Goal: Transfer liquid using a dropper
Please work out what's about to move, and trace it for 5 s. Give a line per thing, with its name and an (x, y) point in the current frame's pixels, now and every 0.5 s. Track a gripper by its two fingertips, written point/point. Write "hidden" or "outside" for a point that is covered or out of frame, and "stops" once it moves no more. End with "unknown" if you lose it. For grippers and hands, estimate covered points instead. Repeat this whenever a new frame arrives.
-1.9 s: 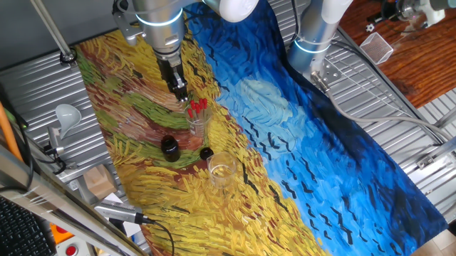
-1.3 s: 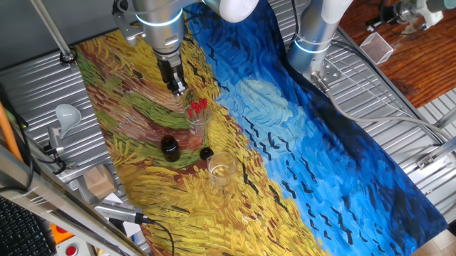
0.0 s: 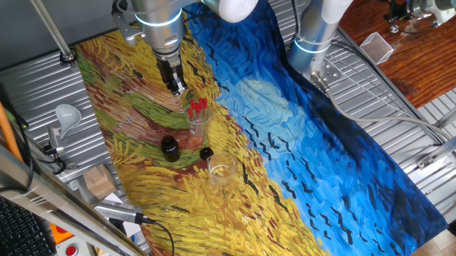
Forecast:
small toy soccer ball: (394, 29) (400, 30) (404, 31) (402, 33) (399, 34) (395, 37) (381, 49) (384, 53) (395, 51) (403, 50) (408, 48)
gripper: (175, 95)/(175, 95) (175, 95)/(175, 95) (175, 95)/(175, 95) (176, 95)/(176, 95) (167, 93)/(167, 93) (162, 91)/(162, 91) (162, 91)/(162, 91) (163, 91)/(163, 91) (169, 92)/(169, 92) (164, 91)/(164, 91) (161, 91)/(161, 91)

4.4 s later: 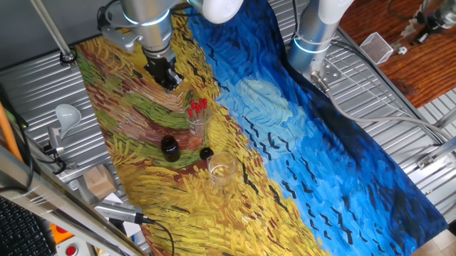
small toy soccer ball: (403, 50) (407, 49) (398, 43) (386, 36) (376, 33) (369, 31) stops
gripper: (168, 92)/(168, 92) (161, 91)/(161, 91) (161, 90)/(161, 90) (166, 92)/(166, 92) (181, 96)/(181, 96) (196, 95)/(196, 95) (205, 95)/(200, 93) stops

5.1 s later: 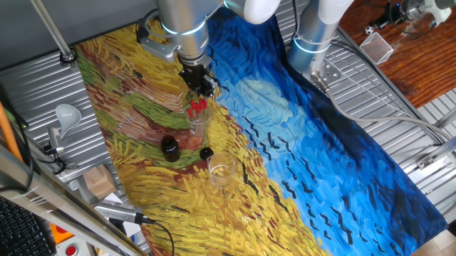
small toy soccer ball: (369, 31) (369, 31) (373, 31) (382, 31) (387, 33) (393, 37) (393, 38) (392, 37) (393, 37) (389, 39) (384, 42)

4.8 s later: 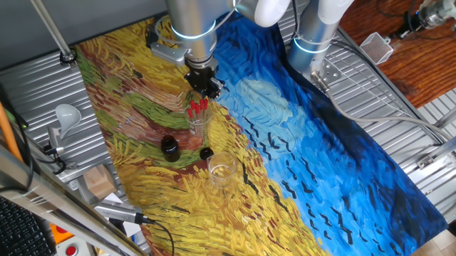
glass dropper with red bulb: (202, 117) (203, 117) (203, 117) (203, 117) (203, 117) (202, 115) (201, 113) (199, 109) (197, 105) (195, 103) (193, 101)
small toy soccer ball: (387, 40) (381, 44) (375, 48) (377, 46) (379, 44) (376, 45) (371, 45) stops
gripper: (210, 100)/(204, 98) (210, 100)/(205, 98) (208, 100)/(207, 99) (208, 99)/(207, 99) (208, 99)/(207, 99) (208, 97)/(207, 97) (206, 95)/(206, 95) (203, 90)/(202, 90) (199, 85)/(199, 85) (195, 83)/(194, 83) (191, 81)/(191, 81)

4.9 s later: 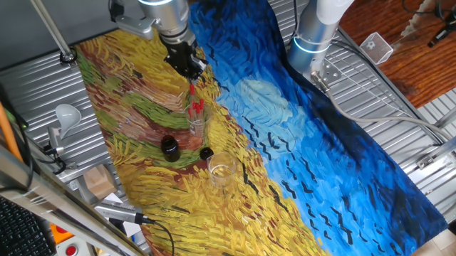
glass dropper with red bulb: (193, 101) (193, 100) (192, 97) (190, 98) (187, 99) (184, 101) (180, 102) (179, 104) (177, 106) (175, 108) (173, 110)
gripper: (192, 82)/(191, 82) (192, 80)/(192, 80) (191, 78)/(191, 78) (189, 77)/(189, 77) (186, 78)/(186, 78) (184, 80)/(183, 80) (179, 83)/(179, 82) (177, 84)/(177, 84) (176, 85)/(175, 85) (174, 88)/(173, 88) (171, 90)/(171, 90)

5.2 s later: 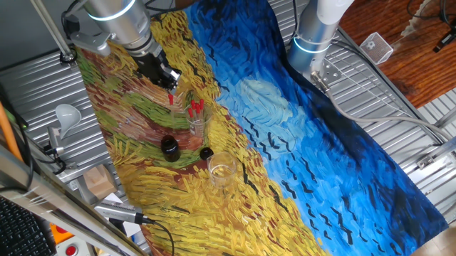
glass dropper with red bulb: (172, 111) (170, 113) (169, 115) (169, 116) (168, 116) (167, 117) (167, 118) (167, 120) (167, 123) (167, 126) (167, 129)
gripper: (171, 90)/(171, 90) (169, 92)/(169, 92) (168, 94)/(168, 94) (167, 95)/(167, 95) (167, 96)/(166, 96) (166, 96)/(166, 96) (165, 97)/(165, 97) (165, 99)/(165, 99) (165, 102)/(165, 102) (164, 105)/(164, 105) (166, 108)/(165, 108)

